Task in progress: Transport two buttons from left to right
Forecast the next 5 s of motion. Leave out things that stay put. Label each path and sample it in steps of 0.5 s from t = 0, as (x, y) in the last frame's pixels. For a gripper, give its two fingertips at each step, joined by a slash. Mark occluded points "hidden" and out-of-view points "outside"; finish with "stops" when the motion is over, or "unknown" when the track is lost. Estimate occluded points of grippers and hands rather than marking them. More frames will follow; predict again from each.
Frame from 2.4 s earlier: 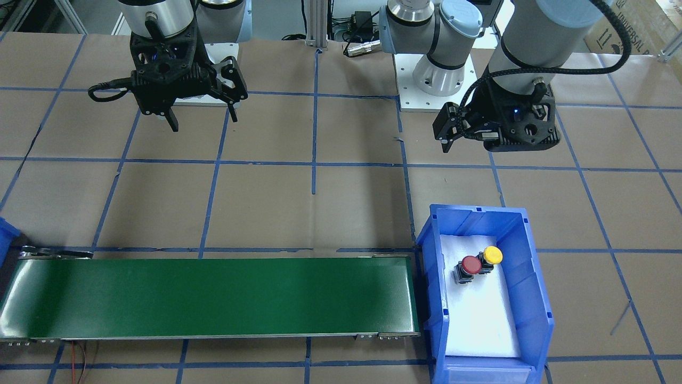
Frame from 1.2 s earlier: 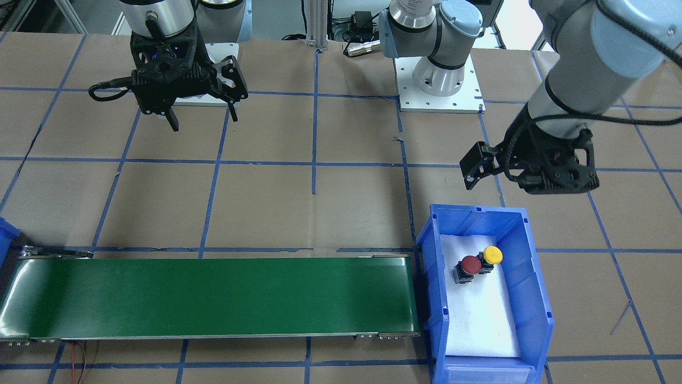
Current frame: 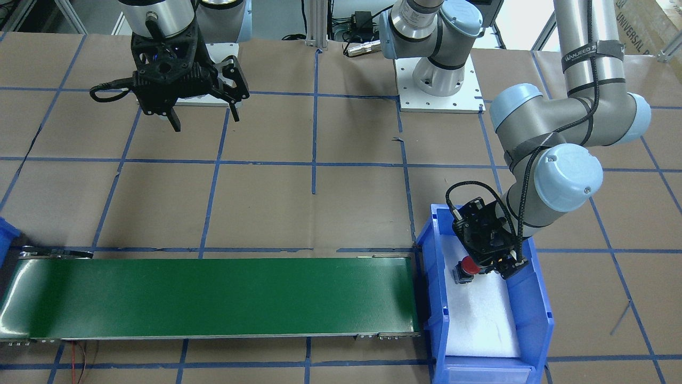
red push button: (467, 269) (467, 269) (467, 269) (469, 267) (476, 262) (449, 268) (421, 273) (396, 279) (395, 287) (393, 291) (387, 291)
robot's left gripper: (489, 267)/(463, 231) (476, 283)/(461, 244) (474, 286)/(462, 248) (471, 276)/(465, 259) (481, 264)/(475, 248) (452, 246)/(445, 229) (409, 266)/(405, 249) (400, 286)/(397, 269) (398, 295)/(395, 278) (404, 305)/(395, 269) (454, 302)/(434, 260)
robot's right gripper: (237, 117)/(183, 126) (237, 117)/(183, 126) (237, 117)/(183, 126) (236, 117)/(183, 126) (237, 117)/(183, 126) (237, 117)/(183, 127) (214, 117)/(158, 123) (191, 111)/(133, 115) (186, 112)/(129, 115) stops

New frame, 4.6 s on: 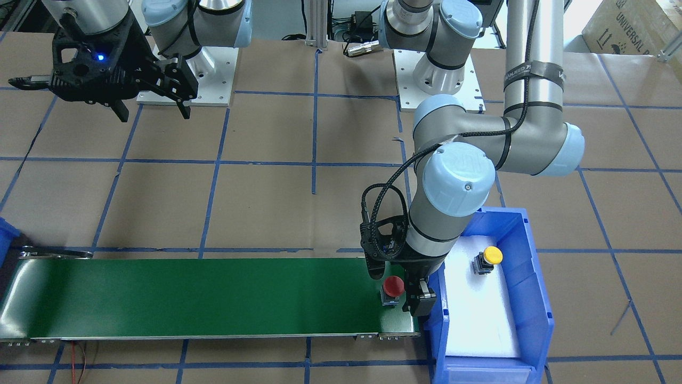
red push button: (392, 291) (386, 291) (380, 291) (374, 291) (369, 291) (363, 291) (357, 291) (349, 291) (342, 291) (335, 291) (329, 291)
yellow push button: (487, 260) (487, 260) (487, 260) (487, 260) (487, 260) (487, 260) (483, 260) (463, 261) (443, 262) (427, 271) (411, 280)
robot's left gripper: (406, 305)/(396, 266) (467, 303)/(444, 261) (523, 289)/(495, 249) (506, 271)/(488, 232) (501, 274)/(487, 235) (498, 278)/(486, 242) (491, 268)/(486, 251) (495, 269)/(489, 253) (449, 271)/(442, 253) (420, 283)/(414, 264) (411, 290)/(407, 272)
robot's right gripper: (187, 113)/(130, 116) (185, 115)/(128, 118) (185, 115)/(128, 117) (184, 115)/(127, 118) (176, 116)/(119, 119) (167, 116)/(109, 118) (167, 111)/(108, 114) (174, 112)/(116, 119) (175, 115)/(118, 124) (168, 116)/(111, 127) (167, 116)/(110, 127)

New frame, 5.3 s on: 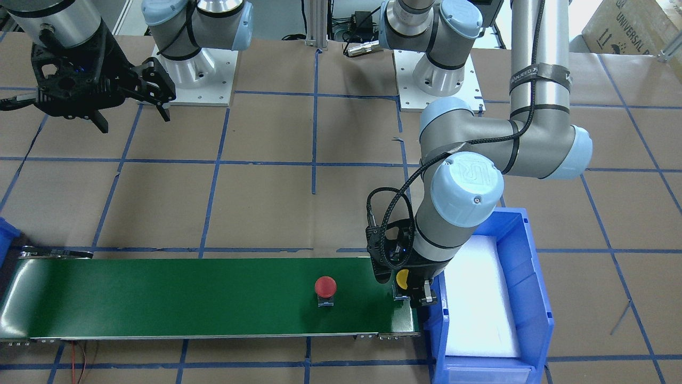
red push button: (325, 291) (318, 291) (311, 291) (304, 292) (297, 292) (290, 292) (284, 292) (277, 292) (270, 292) (262, 292) (255, 292)
yellow push button: (403, 285) (399, 289) (394, 291) (387, 292) (381, 292) (375, 292) (368, 292) (362, 292) (355, 292) (346, 292) (340, 292)
robot's left gripper: (407, 292)/(403, 274) (403, 295)/(398, 278) (409, 295)/(399, 254) (441, 232)/(421, 191) (464, 177)/(425, 148) (505, 160)/(454, 149) (511, 134)/(460, 132) (502, 124)/(451, 126) (510, 127)/(460, 129) stops
robot's right gripper: (167, 116)/(110, 127) (167, 116)/(110, 126) (169, 114)/(112, 127) (170, 115)/(114, 128) (164, 117)/(108, 130) (158, 118)/(101, 131) (155, 118)/(98, 130) (149, 117)/(91, 128) (148, 116)/(90, 128) (128, 117)/(70, 131) (92, 118)/(35, 139)

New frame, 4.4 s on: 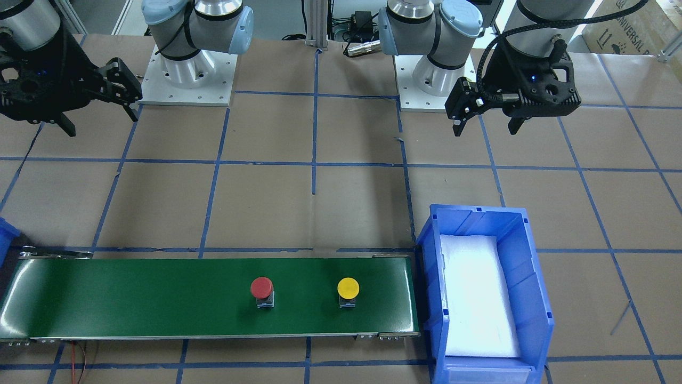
red push button: (263, 292) (256, 292) (249, 292) (242, 292) (236, 293) (229, 293) (222, 293) (216, 293) (211, 293) (203, 293) (195, 293)
yellow push button: (347, 292) (341, 292) (334, 292) (327, 292) (321, 293) (314, 293) (307, 293) (301, 293) (295, 293) (288, 293) (280, 293)
robot's right gripper: (133, 117)/(75, 130) (99, 118)/(41, 138) (39, 127)/outside outside outside (22, 216)/outside (35, 225)/(8, 271) (39, 231)/(18, 277) (34, 246)/(15, 292) (38, 253)/(18, 299) (40, 254)/(20, 299)

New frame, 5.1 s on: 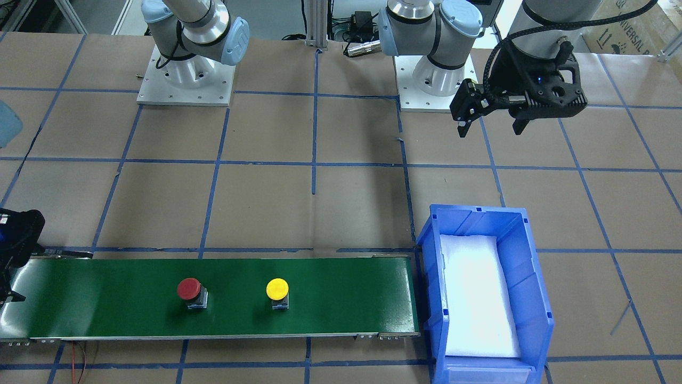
red push button: (193, 293) (185, 293) (176, 293) (169, 294) (162, 294) (155, 294) (147, 294) (140, 294) (133, 294) (126, 294) (118, 294)
yellow push button: (278, 293) (270, 293) (262, 293) (255, 294) (248, 294) (241, 294) (234, 294) (226, 294) (219, 294) (212, 294) (204, 294)
robot's left gripper: (513, 132)/(463, 134) (513, 132)/(463, 134) (513, 132)/(462, 134) (510, 131)/(460, 133) (507, 132)/(458, 135) (513, 129)/(463, 132) (515, 131)/(464, 134) (516, 137)/(466, 140) (512, 136)/(462, 140) (501, 132)/(452, 134) (492, 129)/(445, 131)

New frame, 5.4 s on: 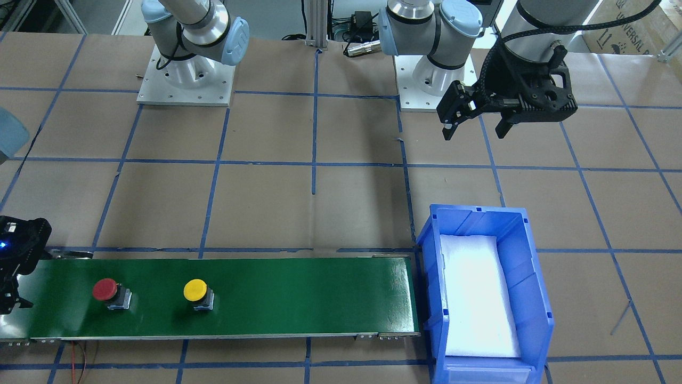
red push button: (112, 294) (106, 294) (99, 294) (92, 294) (84, 294) (77, 294) (69, 294) (63, 295) (56, 296) (50, 297) (46, 298)
yellow push button: (198, 294) (192, 294) (186, 295) (179, 295) (172, 295) (165, 295) (157, 295) (150, 295) (143, 295) (136, 295) (131, 295)
robot's left gripper: (496, 135)/(447, 137) (498, 144)/(451, 147) (490, 153)/(443, 151) (500, 156)/(451, 153) (503, 142)/(453, 142) (498, 137)/(449, 139) (515, 131)/(464, 134) (517, 128)/(466, 132) (511, 134)/(460, 137) (514, 131)/(463, 134) (494, 131)/(445, 131)
robot's right gripper: (47, 261)/(28, 305) (47, 262)/(28, 306) (45, 264)/(25, 309) (39, 271)/(19, 317) (34, 277)/(12, 323) (37, 277)/(16, 323) (48, 277)/(29, 322) (59, 278)/(43, 323) (61, 280)/(46, 325) (62, 283)/(48, 324) (57, 295)/(50, 315)

